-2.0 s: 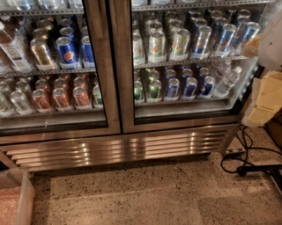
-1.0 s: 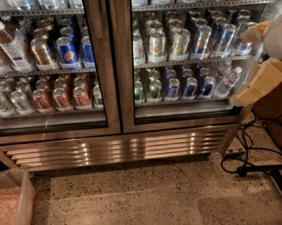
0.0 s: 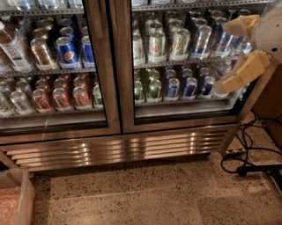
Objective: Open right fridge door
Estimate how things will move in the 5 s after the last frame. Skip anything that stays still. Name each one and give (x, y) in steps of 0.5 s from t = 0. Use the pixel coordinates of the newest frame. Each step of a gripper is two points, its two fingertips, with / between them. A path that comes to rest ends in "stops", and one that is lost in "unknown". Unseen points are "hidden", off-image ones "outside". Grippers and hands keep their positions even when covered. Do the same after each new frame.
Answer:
robot gripper: (223, 27)/(215, 88) (196, 24)/(193, 74) (169, 22)/(171, 59) (159, 17)/(164, 53) (154, 12)/(159, 48) (144, 7)/(150, 39) (133, 3)/(141, 31) (139, 1)/(141, 29) (141, 0)/(141, 27) (142, 0)/(141, 29) (142, 0)/(144, 38)

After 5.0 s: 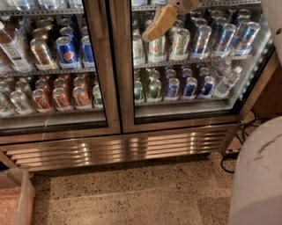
robot gripper: (142, 0)/(144, 38) (137, 1)/(138, 37) (132, 1)/(133, 37) (124, 3)/(125, 36) (111, 6)/(111, 35) (111, 6)/(112, 33) (111, 6)/(112, 31) (112, 9)/(111, 22) (113, 10)/(111, 15) stops

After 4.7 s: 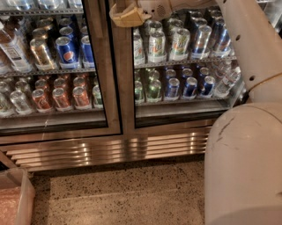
steel-framed glass fridge door: (191, 62) (191, 62) (191, 62) (192, 63) (193, 65) (193, 65) (193, 66) (194, 67) (195, 69) stops
robot gripper: (113, 10)/(111, 15) (113, 10)/(111, 15) (113, 11)/(111, 15) (113, 12)/(112, 17) (115, 14)/(113, 19) (115, 14)/(113, 19) (116, 15)/(114, 21) (118, 16)/(116, 23) (119, 18)/(117, 25) (120, 19)/(118, 26) (121, 19)/(119, 26)

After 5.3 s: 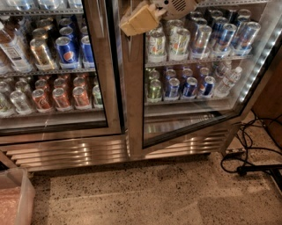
steel-framed glass fridge door: (197, 70) (197, 71) (198, 71) (198, 71) (198, 71) (197, 71) (196, 69) (195, 68) (196, 69) (198, 72) (200, 74)
robot gripper: (122, 19)/(120, 26) (124, 21)/(123, 28) (126, 22)/(125, 29) (126, 22)/(125, 29) (126, 22)/(124, 31) (125, 22)/(124, 34) (126, 14)/(121, 46) (138, 6)/(131, 49) (150, 0)/(143, 43) (148, 0)/(139, 22) outside

